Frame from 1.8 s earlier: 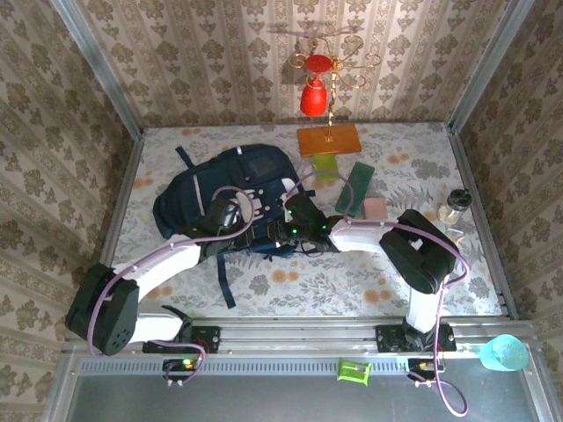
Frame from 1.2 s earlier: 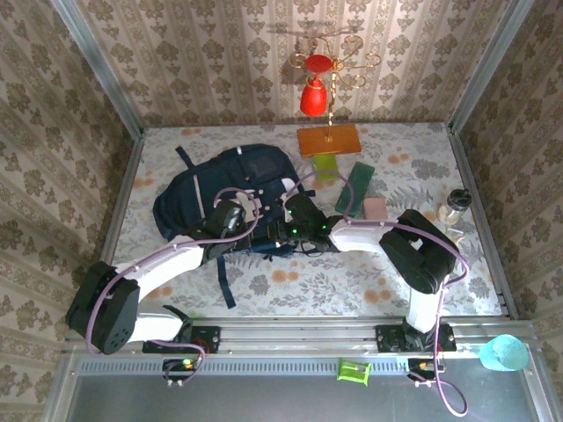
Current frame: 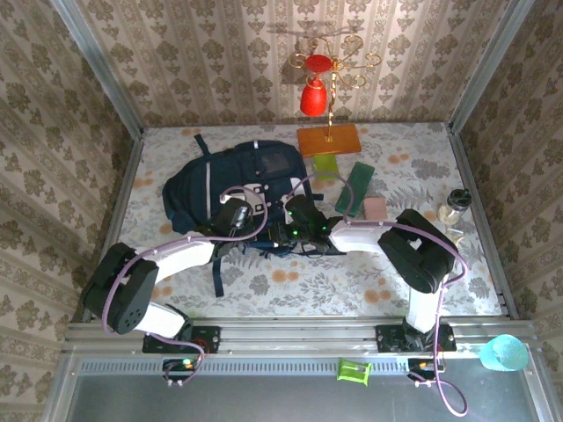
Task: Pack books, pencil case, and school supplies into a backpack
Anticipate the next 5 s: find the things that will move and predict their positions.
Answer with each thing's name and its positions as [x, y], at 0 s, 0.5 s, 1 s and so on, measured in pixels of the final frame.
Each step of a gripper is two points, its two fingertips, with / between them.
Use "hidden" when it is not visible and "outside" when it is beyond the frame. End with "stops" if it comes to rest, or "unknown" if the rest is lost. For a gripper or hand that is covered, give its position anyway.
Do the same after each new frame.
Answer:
navy blue backpack: [241, 196] [241, 196] [244, 193] [245, 194] [246, 195] [246, 195] [258, 194] [260, 193] [253, 197] [245, 201] [248, 201]
left gripper: [256, 230]/[254, 236] [247, 231]/[245, 236] [231, 229]/[230, 234] [235, 231]/[235, 236] [239, 233]/[239, 238] [243, 232]/[242, 237] [232, 231]/[231, 236] [226, 233]/[225, 238] [238, 234]/[237, 239] [253, 235]/[253, 240] [257, 234]/[257, 239]
right gripper: [269, 229]/[270, 236] [271, 231]/[272, 237] [291, 224]/[292, 230] [283, 221]/[286, 229] [274, 217]/[281, 228] [274, 214]/[280, 224] [290, 210]/[293, 218] [294, 201]/[296, 207] [288, 201]/[289, 207] [280, 203]/[280, 210] [270, 213]/[270, 220]

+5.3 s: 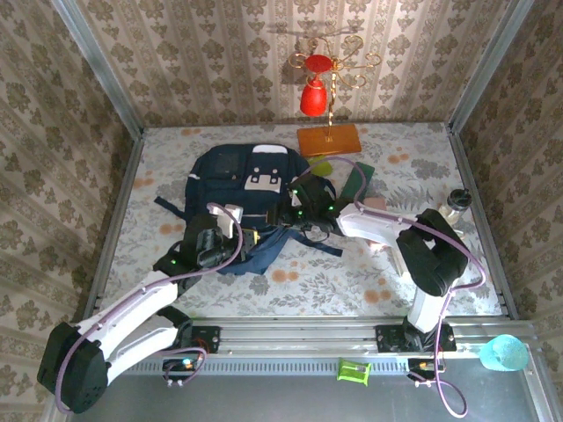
navy blue backpack: [248, 201] [250, 200] [255, 198] [256, 198] [258, 200] [259, 201] [261, 201] [263, 201] stops
left gripper: [258, 234]/[258, 239] [253, 234]/[253, 239] [246, 235]/[246, 240] [253, 236]/[253, 242] [261, 236]/[261, 242] [264, 237]/[263, 242] [265, 238]/[264, 243] [257, 237]/[257, 242] [234, 232]/[235, 238] [219, 230]/[220, 235] [231, 234]/[231, 239]
right gripper: [267, 214]/[267, 221] [281, 212]/[281, 218] [290, 199]/[290, 206] [291, 196]/[291, 203] [282, 215]/[284, 223] [275, 224]/[281, 234] [281, 222]/[286, 231] [290, 223]/[295, 230] [297, 219]/[302, 226] [297, 217]/[301, 224] [296, 211]/[300, 217]

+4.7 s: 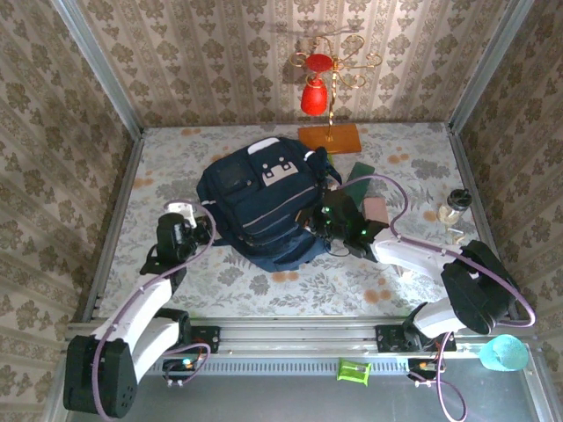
left gripper: [214, 229]/[215, 234] [239, 236]/[239, 242] [252, 239]/[250, 245] [259, 240]/[257, 246] [260, 240]/[258, 246] [256, 237]/[253, 245] [251, 235]/[249, 243] [245, 229]/[244, 238] [240, 219]/[239, 227] [245, 212]/[245, 220] [258, 206]/[258, 213]
right gripper: [296, 216]/[301, 223] [296, 208]/[299, 214] [296, 190]/[295, 196] [295, 186]/[294, 193] [295, 186]/[294, 192] [302, 196]/[301, 202] [309, 205]/[308, 212] [315, 212]/[314, 219] [317, 208]/[316, 215] [308, 191]/[306, 198] [295, 175]/[293, 182]

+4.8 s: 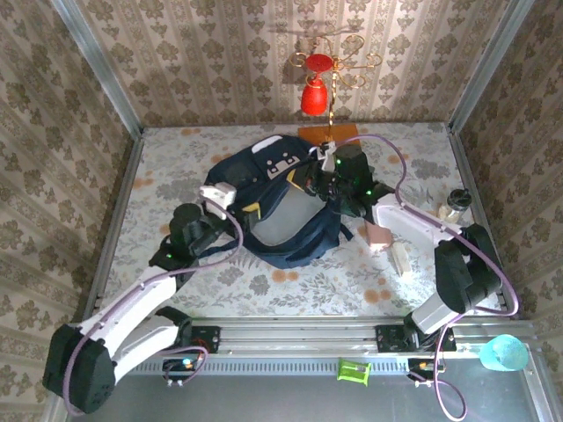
navy blue backpack: [274, 200] [270, 200] [266, 200] [253, 202] [253, 202] [254, 203] [258, 204] [259, 204] [259, 203] stops
pink pencil case: [377, 222] [377, 222] [377, 222] [377, 222] [377, 219] [368, 202] [330, 195] [289, 203] [264, 201] [253, 193] [247, 189]
left gripper: [259, 209]/[260, 216] [255, 200]/[254, 207] [250, 190]/[248, 197] [240, 191]/[239, 197] [240, 190]/[239, 197] [237, 188]/[236, 195] [226, 186]/[226, 192] [231, 177]/[233, 183] [235, 176]/[236, 182] stops
right gripper: [291, 173]/[289, 179] [303, 178]/[301, 188] [315, 184]/[313, 197] [356, 204]/[363, 216] [360, 220]/[394, 223] [355, 206]/[380, 207] [318, 205]/[344, 203] [278, 210]/[303, 205] [253, 200]/[276, 203] [244, 187]/[264, 197] [249, 186]/[263, 199]

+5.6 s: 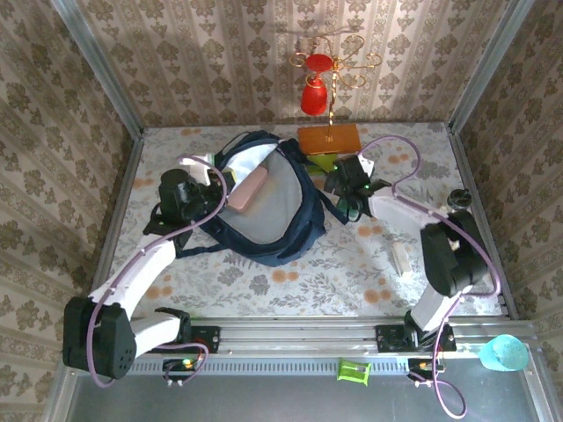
dark green pencil case: [355, 189] [355, 189] [357, 191] [321, 187] [275, 210] [276, 193] [271, 193] [266, 194] [262, 196] stops
left gripper: [233, 175]/[235, 181] [231, 177]/[233, 183] [231, 177]/[233, 183] [232, 177]/[233, 183] [234, 177]/[235, 183] [237, 178]/[238, 185] [237, 178]/[238, 185] [237, 178]/[238, 185] [237, 178]/[238, 185] [237, 179]/[239, 185] [243, 185]/[244, 191]
right gripper: [326, 184]/[347, 193] [335, 191]/[369, 203] [342, 196]/[369, 204] [309, 196]/[333, 198] [265, 216]/[289, 215] [263, 200]/[285, 204] [259, 201]/[282, 208] [258, 200]/[279, 210] [258, 199]/[275, 213] [263, 197]/[272, 212] [291, 194]/[294, 210]

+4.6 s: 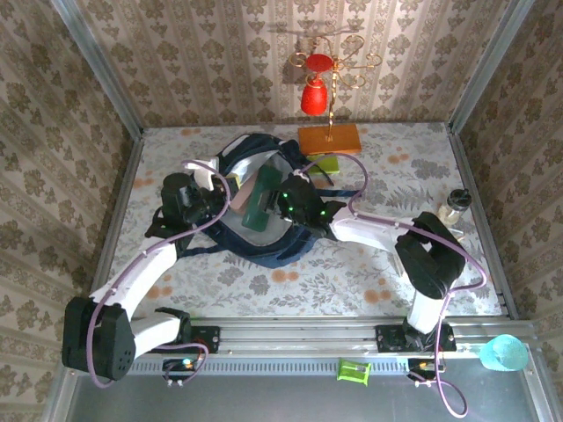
navy blue backpack: [260, 201] [260, 202] [261, 204] [263, 203] [265, 203] [264, 203] [264, 203] [264, 205] [266, 211] stops
dark green pencil case: [262, 198] [262, 200] [272, 207] hidden hidden hidden hidden hidden hidden hidden hidden
left gripper: [238, 179]/[239, 186] [245, 186]/[246, 193] [262, 203]/[262, 209] [249, 206]/[243, 220] [237, 210]/[227, 230] [232, 219]/[225, 232] [229, 221]/[226, 228] [231, 224]/[227, 231] [236, 231]/[233, 238] [238, 239]/[234, 245] [242, 241]/[237, 248]
right gripper: [265, 197]/[271, 212] [300, 193]/[302, 209] [309, 191]/[311, 205] [320, 187]/[321, 201] [322, 189]/[322, 203] [297, 204]/[298, 219] [295, 208]/[296, 221] [283, 218]/[285, 231] [255, 241]/[259, 253] [255, 233]/[259, 244] [255, 224]/[260, 235]

